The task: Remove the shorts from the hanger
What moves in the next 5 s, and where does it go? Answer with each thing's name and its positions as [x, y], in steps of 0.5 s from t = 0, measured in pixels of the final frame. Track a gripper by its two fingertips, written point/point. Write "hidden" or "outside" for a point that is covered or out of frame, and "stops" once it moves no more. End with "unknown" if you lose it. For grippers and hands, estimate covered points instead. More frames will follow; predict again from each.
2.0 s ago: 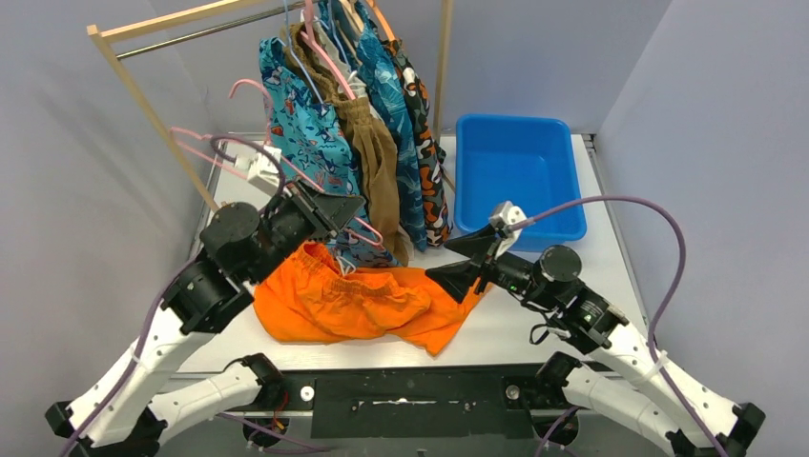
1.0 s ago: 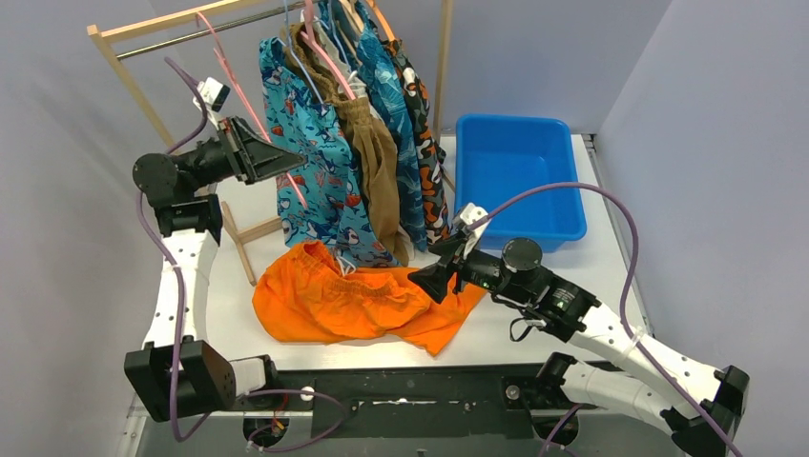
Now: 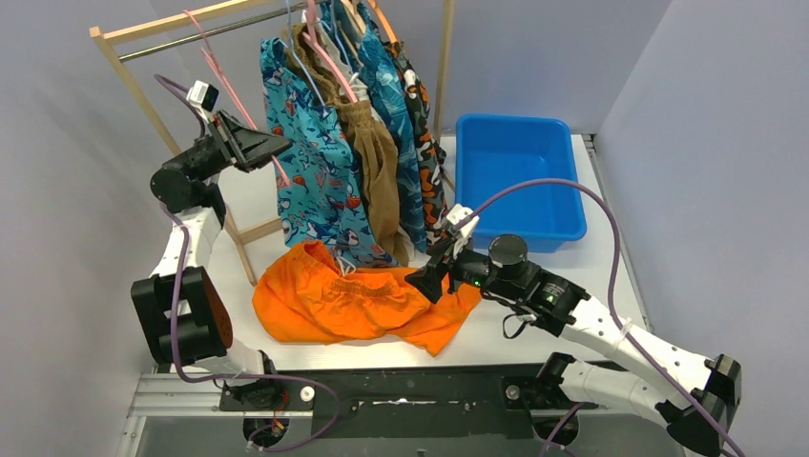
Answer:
orange shorts: [363, 300] [363, 300] [363, 300] [363, 300] [363, 302] [364, 304] [391, 301] [420, 298] [415, 303] [409, 307] [423, 306]
robot's left gripper: [292, 141]/[289, 139] [295, 160]/[287, 155] [284, 179]/[288, 179] [267, 228]/[285, 215] [246, 257]/[271, 238] stops
robot's right gripper: [406, 277]/[425, 251] [411, 274]/[432, 246] [407, 290]/[426, 258] [383, 314]/[395, 277] [331, 287]/[346, 250] [352, 310]/[361, 285] [373, 305]/[375, 299] [443, 270]/[448, 266] [426, 324]/[445, 311] [404, 330]/[440, 316] [426, 318]/[431, 316]

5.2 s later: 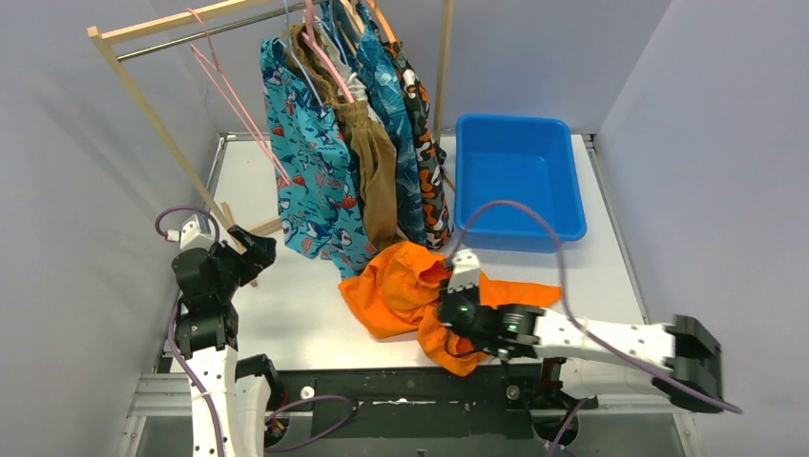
orange shorts: [434, 304] [498, 231] [520, 162] [520, 110] [520, 150] [507, 170] [505, 179] [505, 183] stops
robot's right gripper: [442, 298]/[448, 297] [511, 232]/[518, 233] [549, 146]/[556, 148] [547, 96]/[554, 98] [535, 142]/[540, 143] [488, 187]/[493, 188] [486, 172]/[506, 178] [486, 121]/[502, 127] [482, 152]/[504, 158] [486, 171]/[512, 179] [443, 219]/[467, 215]

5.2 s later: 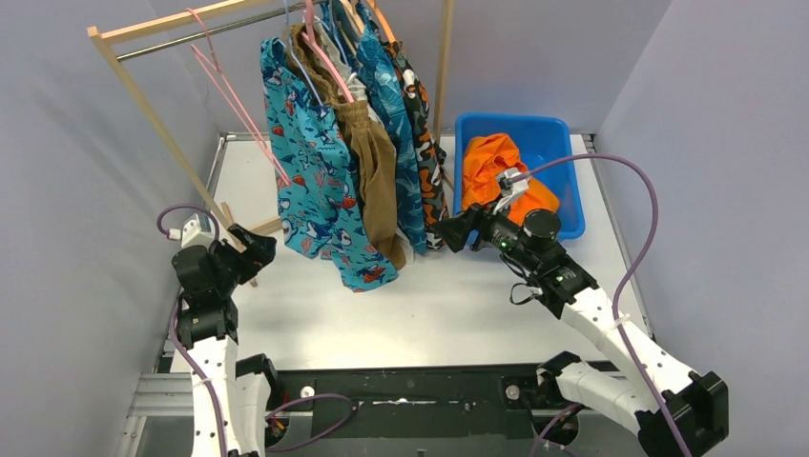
robot's right gripper: [433, 224]/[456, 214] [363, 242]/[382, 223] [330, 203]/[362, 183] [345, 176]/[384, 153] [338, 147]/[355, 136] [316, 177]/[349, 155] [305, 189]/[333, 164] [306, 152]/[337, 134] [319, 141]/[350, 124] [331, 131]/[366, 114] [336, 112]/[357, 102]

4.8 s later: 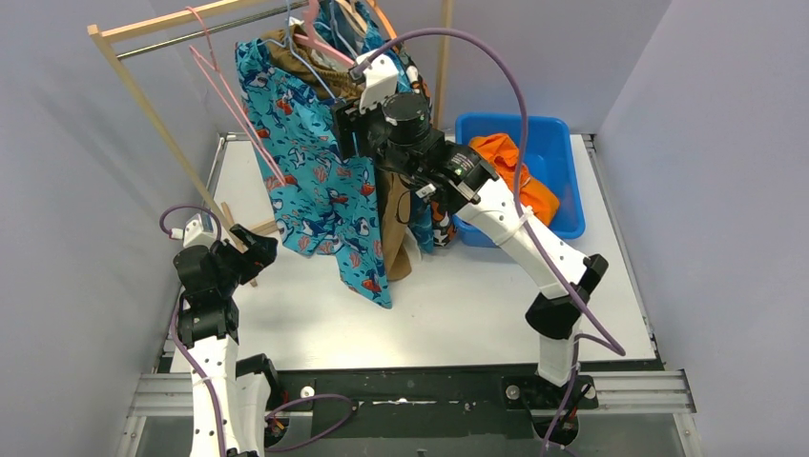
turquoise shark-print shorts: [317, 170] [315, 170] [307, 165] [292, 148] [310, 173] [341, 230] [360, 256] [363, 265] [363, 266] [363, 266] [372, 269]
light blue wire hanger: [293, 63] [292, 63] [287, 63] [278, 58] [298, 85] [329, 170] [359, 229] [361, 248] [359, 250] [358, 250] [363, 243]
robot's left gripper: [248, 256]/[273, 239] [248, 256]/[274, 239] [249, 257]/[274, 240] [249, 257]/[274, 240] [249, 257]/[274, 239] [249, 257]/[275, 239] [263, 249]/[287, 236] [301, 235]/[321, 235] [321, 231]/[339, 234] [349, 238]/[365, 240] [357, 238]/[359, 239]
robot's right gripper: [333, 127]/[362, 113] [332, 129]/[342, 123] [318, 133]/[322, 131] [302, 119]/[307, 117] [326, 153]/[330, 150] [378, 240]/[382, 237] [424, 287]/[426, 283] [428, 304]/[430, 300] [423, 308]/[424, 304] [420, 305]/[422, 301] [418, 302]/[420, 298]

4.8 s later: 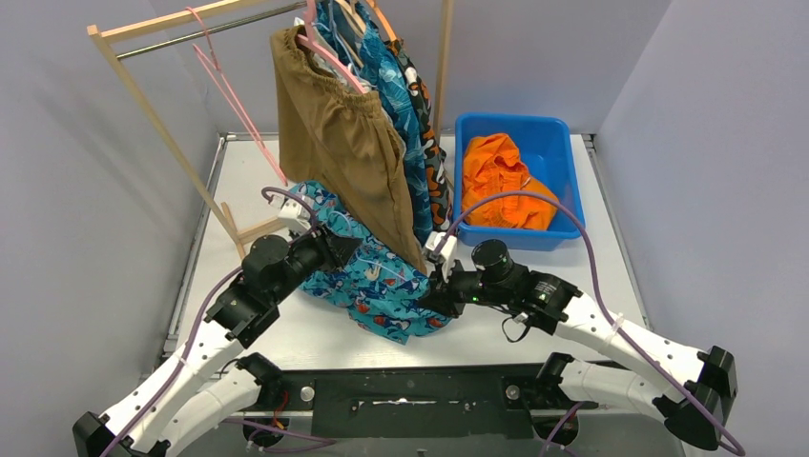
turquoise shark-print shorts: [363, 266] [387, 272] [414, 283] [417, 290] [383, 288] [389, 305] [389, 309] [389, 309] [387, 309] [383, 311] [379, 317]
light blue wire hanger: [358, 250] [371, 233] [383, 216] [371, 212] [336, 235] [359, 260] [361, 267] [360, 267] [358, 264] [357, 263] [360, 273]
robot's left gripper: [353, 237]/[358, 237] [362, 221]/[364, 222] [410, 183]/[412, 184] [350, 197]/[353, 197] [323, 212]/[326, 213] [348, 233]/[351, 234] [352, 241]/[354, 242] [350, 241]/[353, 242] [338, 239]/[340, 240] [331, 237]/[334, 238] [340, 242]/[342, 243]
robot's right gripper: [418, 302]/[419, 299] [432, 270]/[435, 266] [495, 230]/[500, 226] [437, 225]/[442, 222] [409, 231]/[413, 227] [444, 239]/[474, 227] [407, 261]/[431, 248] [421, 253]/[426, 250] [461, 233]/[466, 233] [446, 254]/[450, 252] [438, 269]/[462, 252]

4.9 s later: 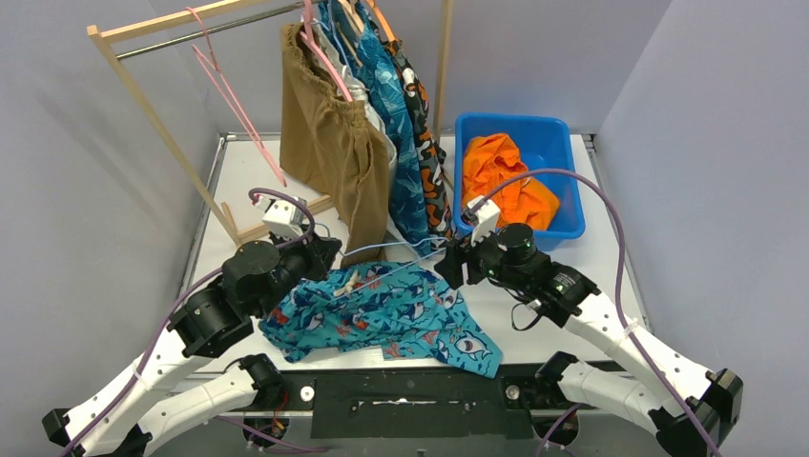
light blue wire hanger: [358, 266] [365, 287] [367, 291] [368, 290] [369, 277] [377, 262] [363, 236] [343, 209] [326, 171] [297, 126] [264, 89]
robot's left gripper: [336, 239]/[338, 240] [352, 255]/[354, 256] [355, 262]/[357, 263] [354, 263]/[356, 264] [339, 256]/[358, 267] [313, 254]/[347, 271] [283, 255]/[321, 261] [274, 264]/[312, 259] [277, 266]/[314, 260] [240, 260]/[275, 243] [226, 261]/[261, 241]
robot's right gripper: [436, 266]/[458, 251] [434, 278]/[457, 255] [431, 304]/[437, 288] [430, 309]/[437, 291] [434, 300]/[435, 297] [451, 288]/[453, 285] [441, 267]/[443, 265] [403, 254]/[406, 251] [371, 229]/[375, 227] [340, 193]/[344, 192] [311, 154]/[316, 153]

